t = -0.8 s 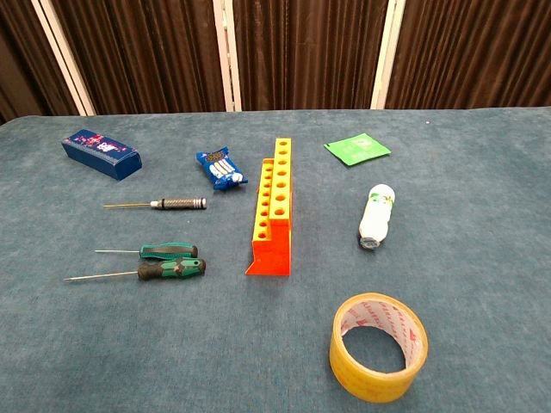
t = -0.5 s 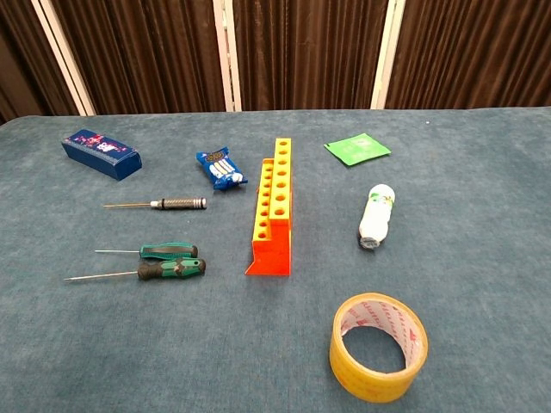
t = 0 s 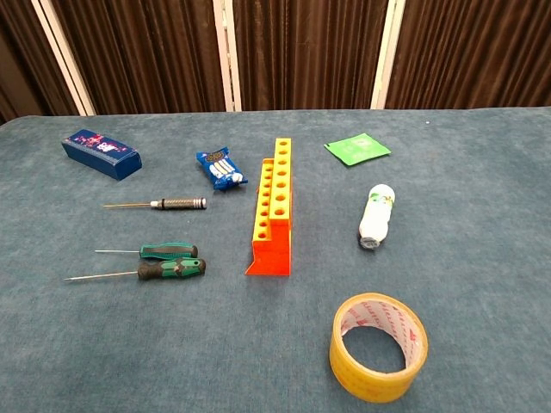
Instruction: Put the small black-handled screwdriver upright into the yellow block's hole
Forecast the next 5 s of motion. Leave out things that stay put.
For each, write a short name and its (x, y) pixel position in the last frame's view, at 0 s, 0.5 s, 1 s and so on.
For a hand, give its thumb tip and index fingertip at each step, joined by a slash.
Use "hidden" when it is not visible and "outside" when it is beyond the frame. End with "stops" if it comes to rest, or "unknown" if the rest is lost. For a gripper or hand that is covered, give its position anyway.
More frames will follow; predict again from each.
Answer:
small black-handled screwdriver: (165, 204) (165, 204) (165, 204) (165, 204) (167, 206) (177, 195) (229, 115) (276, 62) (292, 72) (294, 90) (294, 117)
robot hand with orange fingertips: outside (41, 185)/(65, 121) (139, 204)/(151, 172) (174, 205)/(180, 182) (184, 211)/(187, 192) (201, 199)/(200, 183) (246, 101)/(237, 87) (289, 26)/(274, 15) (305, 38)/(290, 27) (308, 62)/(294, 50) (310, 90)/(298, 76)

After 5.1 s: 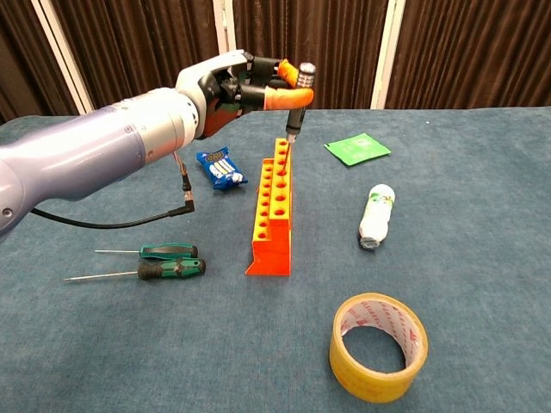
small black-handled screwdriver: (294, 122) (286, 141) (284, 150) (282, 157) (283, 158) (285, 160) (282, 162) stops
robot hand with orange fingertips: (311, 96)/(299, 82) (300, 114)/(288, 100) (297, 127)/(285, 112) (295, 134)/(283, 119) (297, 135)/(285, 120) (299, 139)/(287, 125) (291, 141)/(279, 126) (284, 152)/(284, 120) (240, 137)/(249, 79) (208, 125)/(221, 49) outside

